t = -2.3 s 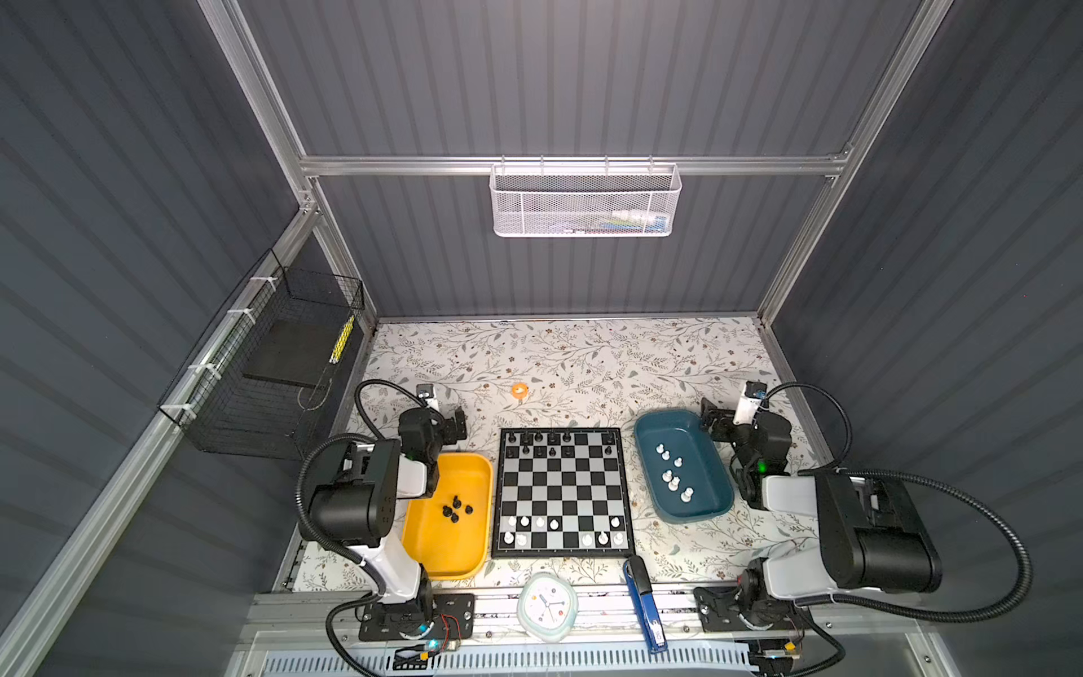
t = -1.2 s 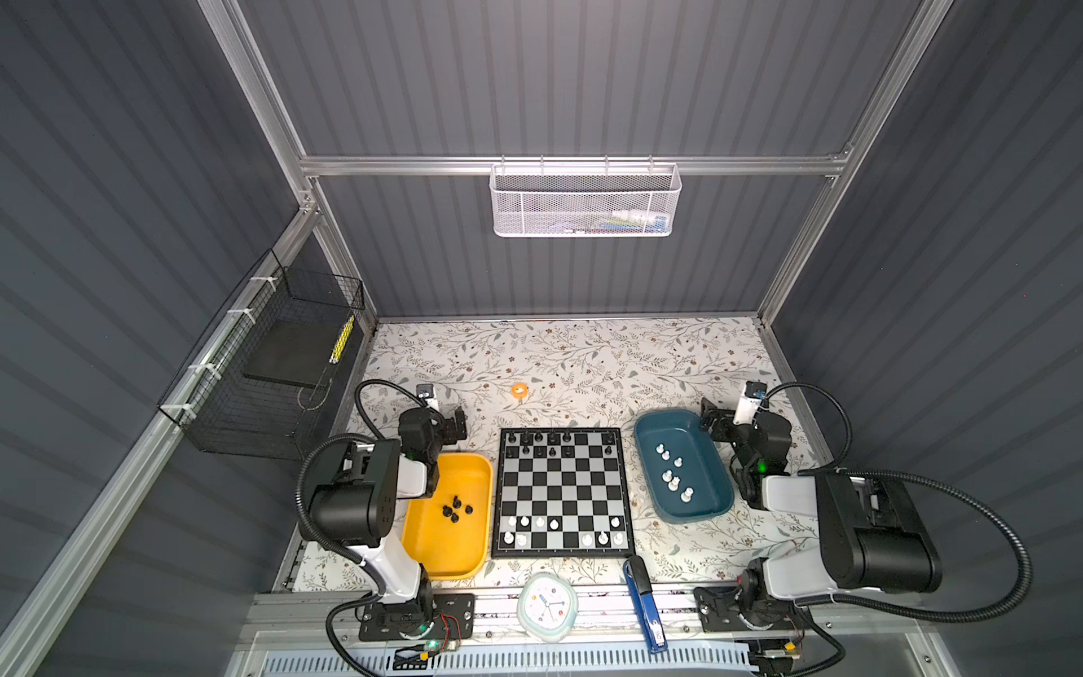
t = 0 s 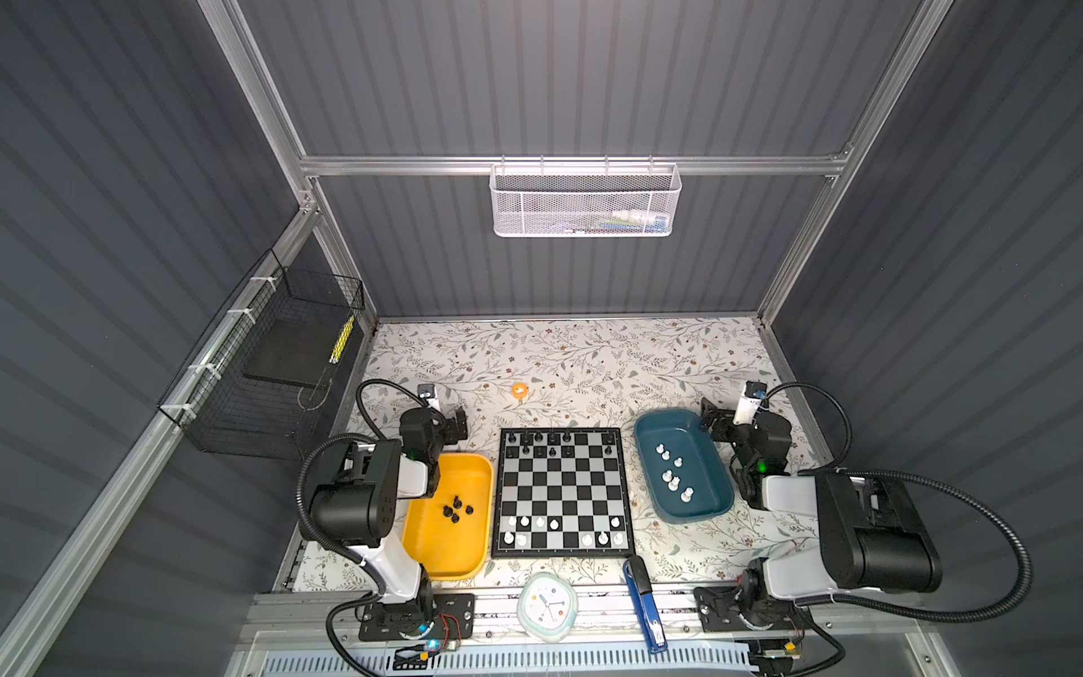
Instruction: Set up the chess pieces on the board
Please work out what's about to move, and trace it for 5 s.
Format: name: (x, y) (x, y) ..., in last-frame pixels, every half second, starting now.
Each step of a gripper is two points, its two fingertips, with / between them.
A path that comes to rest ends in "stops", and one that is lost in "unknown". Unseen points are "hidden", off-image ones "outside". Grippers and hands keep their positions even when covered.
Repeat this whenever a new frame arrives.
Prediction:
robot's left gripper: (422, 411)/(460, 409) (419, 406)/(458, 404) (415, 389)/(455, 391) (407, 364)/(449, 374) (405, 377)/(448, 391) (414, 374)/(455, 388) (425, 365)/(464, 380) (429, 368)/(466, 382) stops
robot's right gripper: (703, 401)/(741, 403) (708, 395)/(748, 398) (716, 375)/(758, 381) (701, 404)/(734, 413) (694, 427)/(722, 435) (678, 432)/(700, 436) (669, 438)/(687, 441) (665, 439)/(680, 441) (672, 439)/(685, 441) (674, 452)/(684, 454) (676, 457)/(685, 458)

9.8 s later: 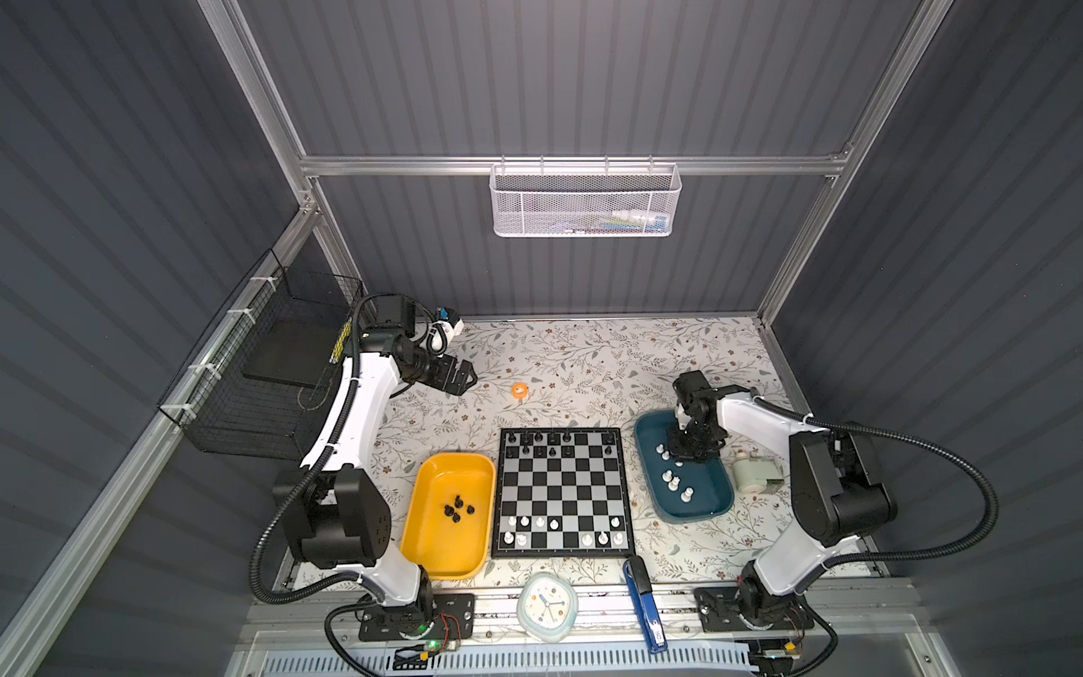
robot's right gripper: (676, 460)/(682, 460) (677, 460)/(681, 460) (680, 460)/(684, 460) (682, 458)/(687, 458) (664, 454)/(669, 453) (631, 477)/(635, 476) (606, 501)/(610, 499) (595, 506)/(599, 505) (593, 514)/(598, 513) stops

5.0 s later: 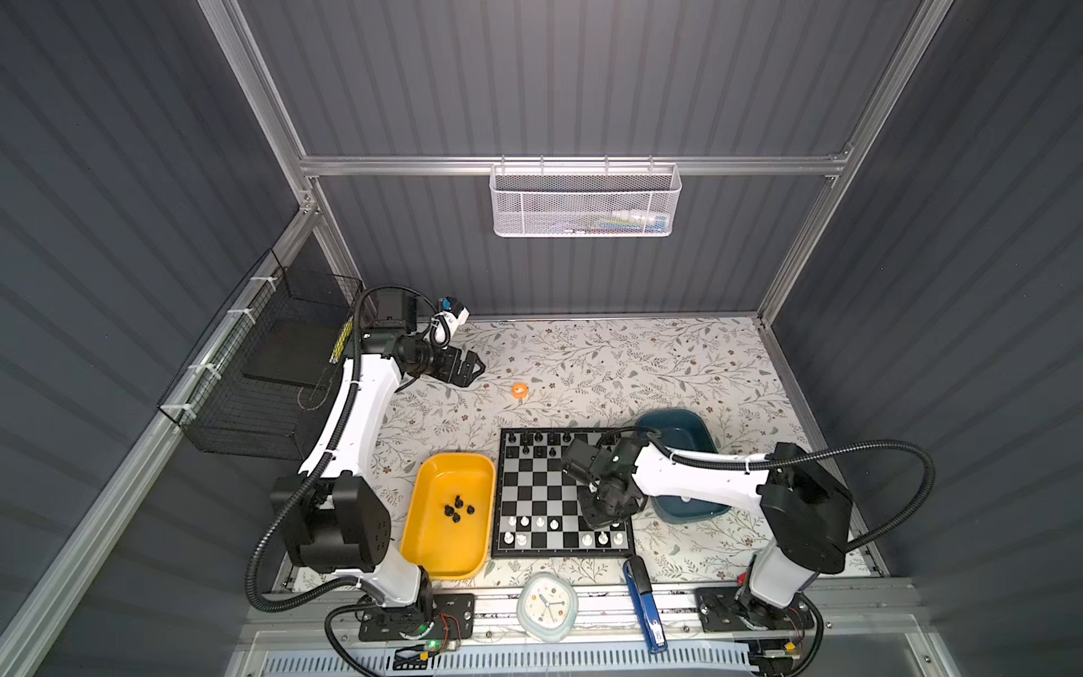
robot's right gripper: (597, 520)/(602, 519) (595, 521)/(603, 519) (596, 520)/(607, 517) (592, 514)/(604, 510) (594, 488)/(607, 484) (651, 433)/(663, 433) (690, 435)/(701, 437) (678, 442)/(687, 443) (667, 441)/(677, 441) (657, 440)/(668, 440) (655, 441)/(666, 440)

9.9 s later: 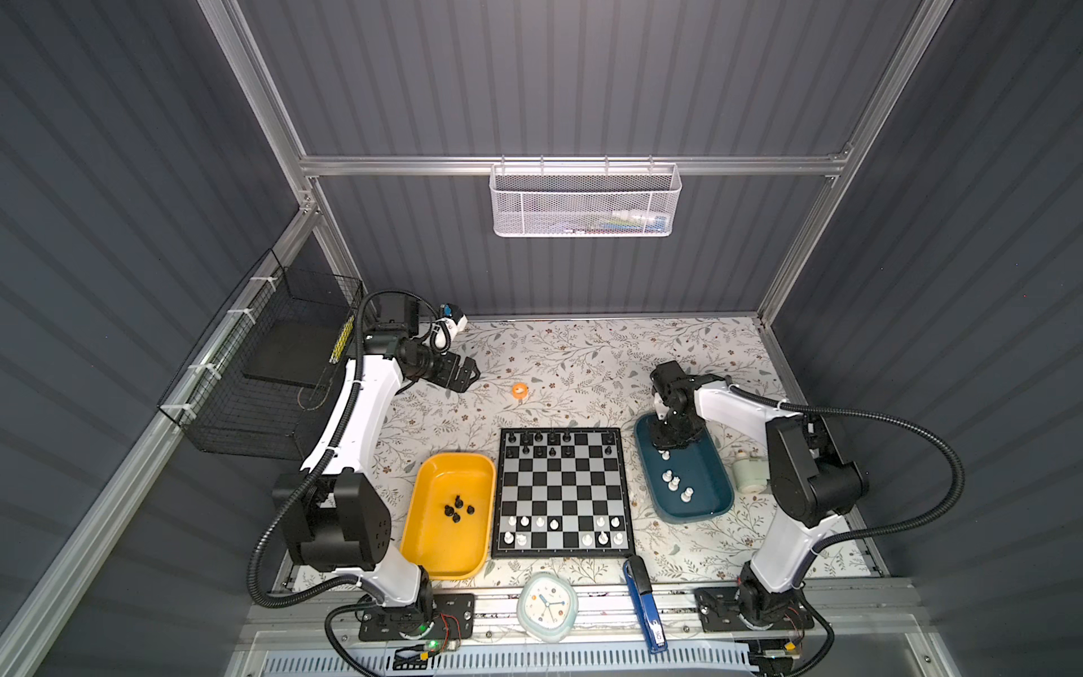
robot's right gripper: (658, 447)/(664, 447) (659, 447)/(663, 447) (660, 442)/(664, 442) (660, 439)/(664, 438) (662, 437)/(666, 436) (665, 435)/(669, 435) (656, 439)/(661, 439) (644, 442)/(649, 441) (623, 460)/(627, 458) (605, 479)/(609, 476) (589, 493)/(593, 490)

